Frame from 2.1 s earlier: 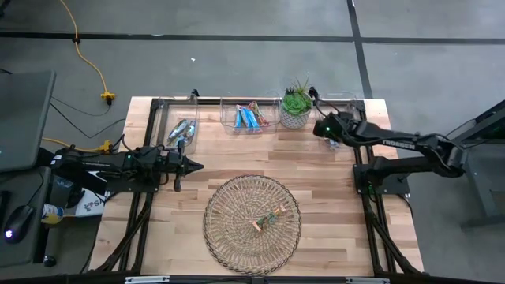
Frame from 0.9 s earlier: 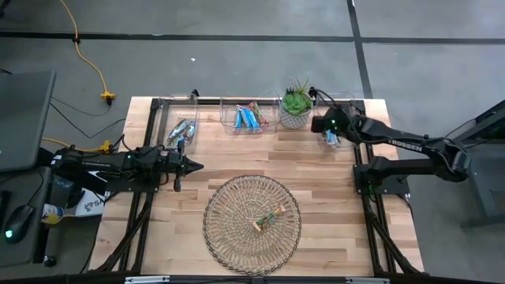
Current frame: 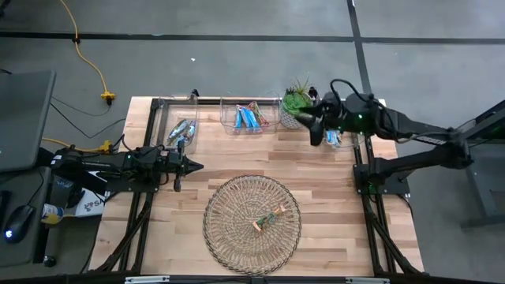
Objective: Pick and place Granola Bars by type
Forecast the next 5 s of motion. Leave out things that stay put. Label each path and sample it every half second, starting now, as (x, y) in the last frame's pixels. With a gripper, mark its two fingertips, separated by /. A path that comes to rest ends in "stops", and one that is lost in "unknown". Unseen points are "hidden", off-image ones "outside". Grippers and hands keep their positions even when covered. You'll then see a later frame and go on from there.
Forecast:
green and tan wrapped granola bar: (269, 218) (269, 218) (269, 218) (269, 218) (269, 218) (269, 218) (269, 218) (269, 218) (269, 218) (266, 217) (260, 196)
robot's right gripper: (294, 117)/(298, 110) (274, 162)/(275, 151) (262, 203)/(260, 192) (265, 218)/(260, 208) (271, 219)/(266, 210) (272, 218)/(268, 210) (274, 222)/(269, 213) (276, 225)/(272, 216) (276, 222)/(274, 217) (274, 222)/(272, 218) (253, 220)/(252, 215)

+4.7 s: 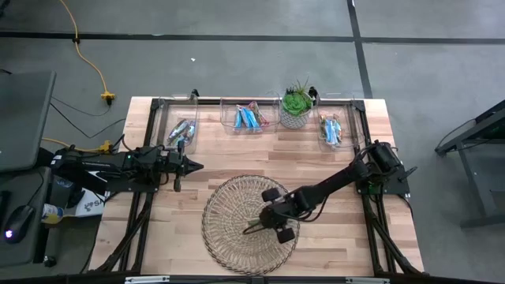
green and tan wrapped granola bar: (264, 217) (257, 182) (249, 147) (278, 97) (320, 70) (351, 77) hidden hidden hidden (338, 130) (338, 130)
robot's right gripper: (268, 222)/(266, 218) (241, 211)/(241, 207) (244, 160)/(246, 155) (282, 105)/(286, 101) (323, 83)/(328, 81) (355, 96)/(360, 95) (346, 117)/(350, 117) (338, 121)/(342, 121) (336, 122)/(339, 123) (334, 129)/(338, 129) (332, 130)/(339, 129)

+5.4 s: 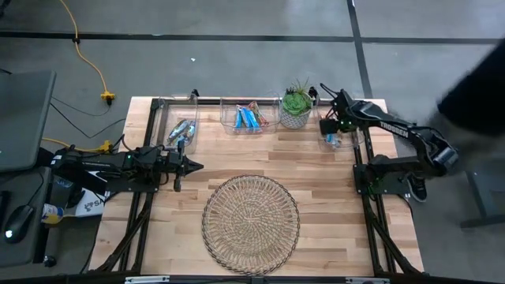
robot's right gripper: (331, 129)/(340, 128) (331, 116)/(337, 115) (310, 125)/(310, 125) (296, 142)/(296, 142) (311, 153)/(311, 153) (331, 156)/(331, 156) (335, 165)/(335, 165) (338, 173)/(338, 173) (330, 173)/(330, 173) (322, 178)/(322, 178) (317, 171)/(317, 171)

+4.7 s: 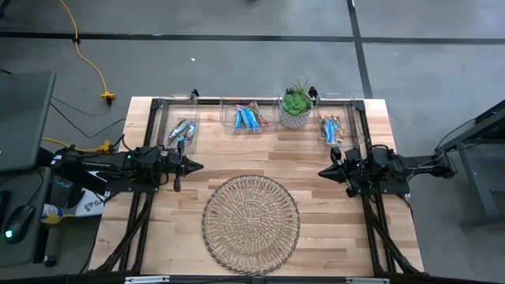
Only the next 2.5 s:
robot's right gripper: (319, 175)/(319, 175) (315, 169)/(315, 169) (312, 166)/(312, 166) stops

